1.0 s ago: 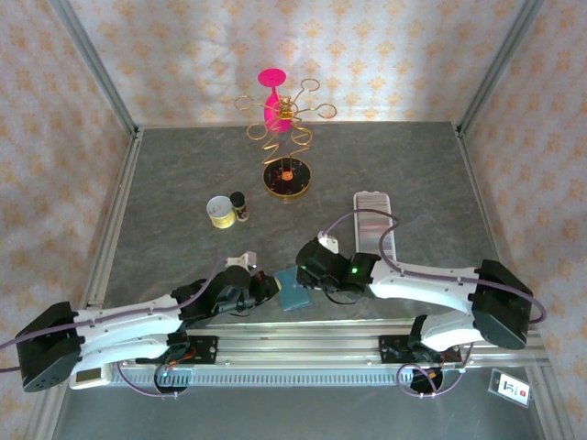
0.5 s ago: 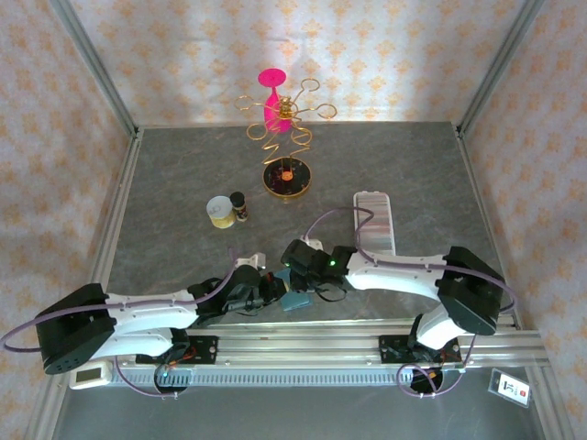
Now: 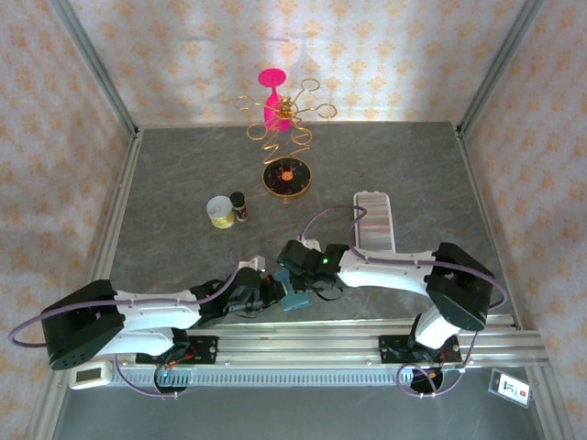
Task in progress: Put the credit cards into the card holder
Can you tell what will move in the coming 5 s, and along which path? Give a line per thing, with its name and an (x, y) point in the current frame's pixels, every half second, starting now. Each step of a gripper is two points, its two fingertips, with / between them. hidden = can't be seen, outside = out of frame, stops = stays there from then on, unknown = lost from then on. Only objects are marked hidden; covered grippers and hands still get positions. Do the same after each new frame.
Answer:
robot's left gripper: (286, 290)/(286, 290) (286, 291)/(286, 291) (286, 292)/(286, 292) (286, 292)/(287, 292) (287, 292)/(287, 292) (287, 292)/(287, 292) (287, 292)/(287, 292) (287, 292)/(287, 292) (286, 293)/(286, 293) (273, 280)/(273, 280) (196, 222)/(227, 207)
robot's right gripper: (299, 281)/(306, 281) (300, 280)/(306, 280) (300, 278)/(305, 278) (302, 278)/(302, 278) (296, 281)/(296, 281) (295, 283)/(295, 283) (292, 280)/(292, 280) (291, 282)/(291, 282) (291, 283)/(291, 283) (288, 280)/(292, 281) (302, 202)/(319, 208)

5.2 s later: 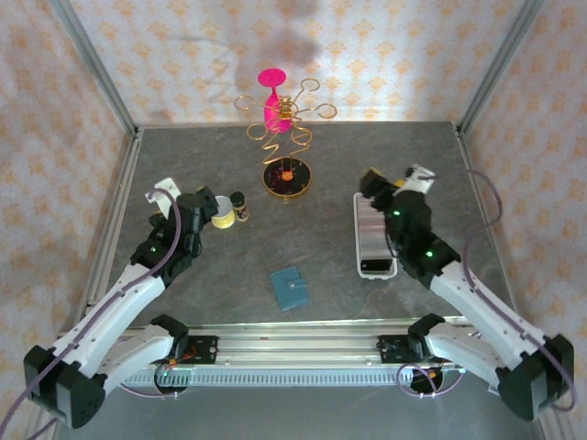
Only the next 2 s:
robot's left gripper: (166, 208)/(199, 191) (133, 224)/(161, 204) (146, 221)/(176, 207) (162, 209)/(193, 201) (159, 209)/(191, 200)
robot's right gripper: (372, 171)/(396, 182) (411, 200)/(442, 211) (400, 205)/(430, 213) (400, 201)/(430, 209) (400, 200)/(430, 208)

